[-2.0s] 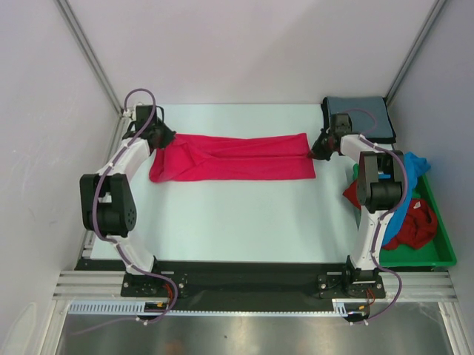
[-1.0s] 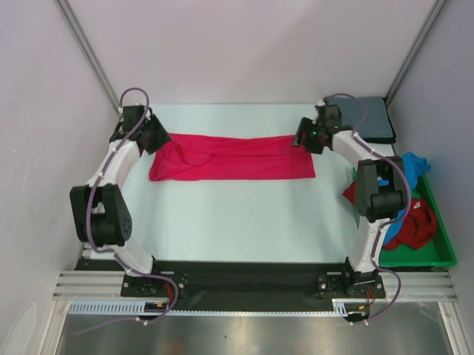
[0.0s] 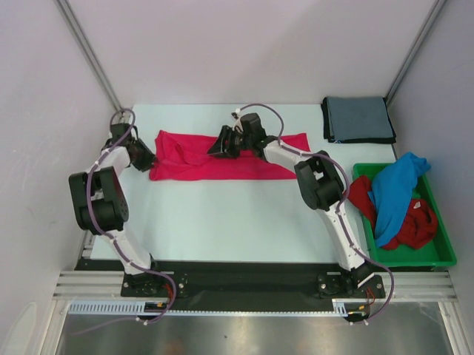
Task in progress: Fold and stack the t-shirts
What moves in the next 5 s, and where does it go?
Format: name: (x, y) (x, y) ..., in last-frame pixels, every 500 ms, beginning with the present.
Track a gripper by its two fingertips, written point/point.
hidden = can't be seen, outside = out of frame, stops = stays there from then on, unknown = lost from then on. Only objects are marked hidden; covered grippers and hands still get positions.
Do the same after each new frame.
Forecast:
robot's left gripper: (155, 166)/(159, 162) (165, 149)/(173, 140) (178, 148)/(183, 140) (182, 144)/(182, 144) (182, 143)/(182, 143) (182, 136)/(182, 136) (182, 127)/(182, 127) (182, 129)/(182, 129) (170, 146)/(170, 146) (170, 155)/(170, 155) (161, 161)/(166, 155)
robot's right gripper: (208, 154)/(215, 157) (205, 156)/(210, 164) (201, 159)/(205, 165) (201, 160)/(204, 166) (199, 161)/(201, 165) (201, 160)/(201, 160) (210, 144)/(210, 144) (208, 148)/(208, 148) (208, 154)/(208, 154) (208, 160)/(208, 161) (216, 157)/(222, 161)

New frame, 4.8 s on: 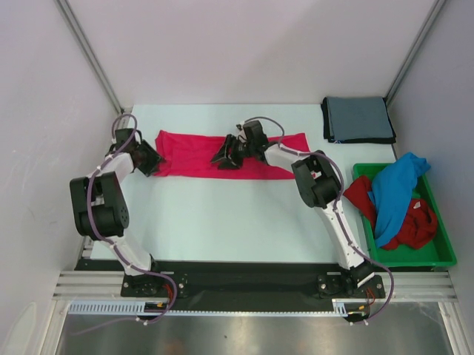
pink t-shirt: (233, 157) (233, 157) (233, 157) (233, 157) (233, 157) (233, 157) (233, 157) (230, 162) (223, 174) (217, 185) (216, 186)
robot's left gripper: (159, 169)/(166, 162) (181, 153)/(185, 149) (171, 165)/(175, 160) (148, 166)/(157, 155) (155, 188)/(163, 174) (156, 184)/(160, 171) (155, 176)/(157, 171) (155, 164)/(156, 163) (148, 142)/(148, 141) (148, 141)/(151, 134) (136, 147)/(144, 135)
robot's right gripper: (212, 162)/(219, 167) (204, 146)/(207, 148) (207, 157)/(209, 158) (214, 151)/(222, 154) (283, 168)/(294, 176) (304, 172)/(313, 183) (305, 171)/(310, 177) (299, 189)/(299, 189) (268, 230)/(268, 230) (235, 252)/(244, 252) (226, 187)/(241, 183)

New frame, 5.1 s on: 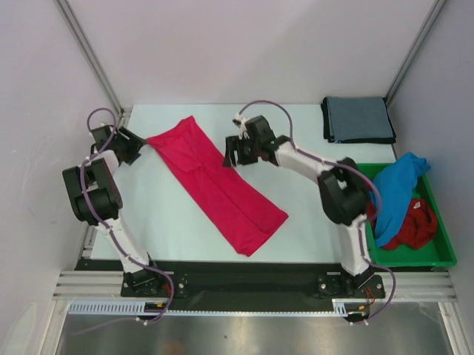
pink t-shirt: (216, 186) (216, 186) (216, 186) (224, 185) (237, 184) (249, 180) stops
robot's left gripper: (140, 154)/(147, 142) (147, 152)/(153, 141) (152, 141)/(155, 134) (169, 130)/(169, 129) (204, 111)/(205, 109) (219, 108)/(220, 106) (189, 115)/(195, 104) (207, 181)/(219, 173) (218, 236)/(229, 228) (225, 240)/(233, 232) (230, 241)/(237, 233)
robot's right gripper: (223, 166)/(237, 164) (213, 152)/(223, 150) (211, 148)/(213, 148) (222, 144)/(222, 144) (250, 144)/(250, 144) (268, 138)/(268, 138) (272, 137)/(280, 140) (286, 197)/(297, 200) (290, 226)/(299, 230) (288, 230)/(294, 233) (285, 228)/(290, 231)

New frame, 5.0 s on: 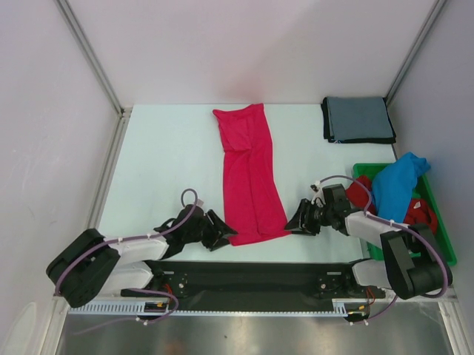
pink t-shirt: (250, 177) (250, 180) (250, 186) (250, 183) (250, 179) (250, 174) (250, 168) (250, 161) stops
robot's left gripper: (230, 241)/(237, 233) (228, 243)/(228, 243) (222, 250)/(222, 250) (223, 248)/(223, 248) (224, 248)/(224, 248) (221, 204)/(221, 204) (227, 163)/(227, 163) (227, 163)/(227, 163) (226, 162)/(226, 162) (214, 159)/(223, 153) (226, 174)/(234, 170)
robot's right gripper: (285, 228)/(290, 231) (282, 241)/(282, 241) (280, 253)/(280, 253) (279, 253)/(279, 253) (280, 255)/(280, 255) (277, 197)/(277, 197) (274, 165)/(274, 165) (275, 164)/(275, 164) (274, 159)/(274, 159) (280, 153)/(285, 156) (264, 171)/(267, 171)

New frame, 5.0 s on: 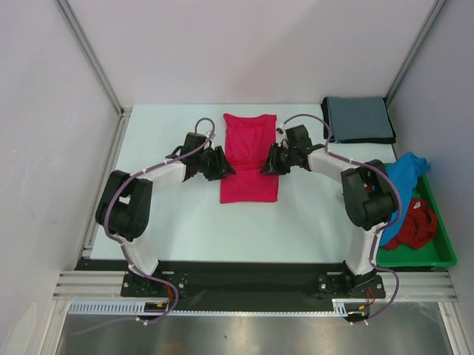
robot's left gripper: (227, 176)/(234, 172) (232, 167)/(239, 164) (226, 142)/(233, 138) (214, 185)/(223, 180) (218, 205)/(226, 201) (221, 199)/(228, 195) (223, 198)/(228, 196) (226, 198)/(228, 197) (226, 198)/(226, 198) (224, 200)/(224, 200) (217, 205)/(225, 201)
robot's right gripper: (262, 172)/(265, 173) (260, 167)/(263, 168) (265, 142)/(268, 143) (278, 184)/(282, 185) (276, 200)/(279, 201) (275, 199)/(277, 200) (278, 196)/(281, 197) (274, 197)/(275, 198) (281, 198)/(281, 198) (284, 199)/(284, 199) (285, 205)/(286, 205)

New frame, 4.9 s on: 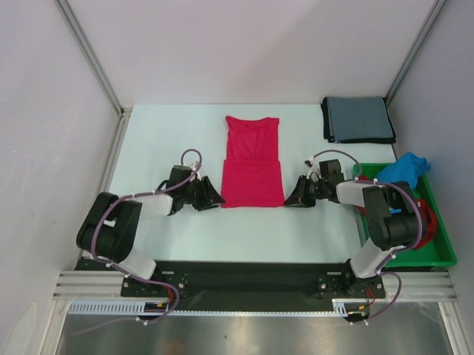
pink t-shirt: (253, 163) (253, 163) (253, 163) (253, 163) (253, 163) (254, 166) (255, 170) (259, 179) (260, 168) (260, 159) (261, 153)
robot's left gripper: (218, 204)/(224, 201) (218, 207)/(227, 200) (219, 209)/(226, 200) (222, 214)/(226, 204) (223, 209)/(225, 199) (223, 206)/(224, 204) (222, 207)/(222, 207) (225, 217)/(225, 217) (235, 160)/(235, 160) (237, 132)/(237, 132) (240, 124)/(240, 124)
robot's right gripper: (285, 204)/(285, 204) (283, 204)/(289, 209) (279, 200)/(284, 207) (279, 201)/(283, 209) (281, 198)/(283, 205) (282, 203)/(282, 203) (284, 213)/(284, 213) (287, 225)/(287, 225) (291, 175)/(291, 175) (289, 143)/(289, 143) (290, 136)/(290, 136)

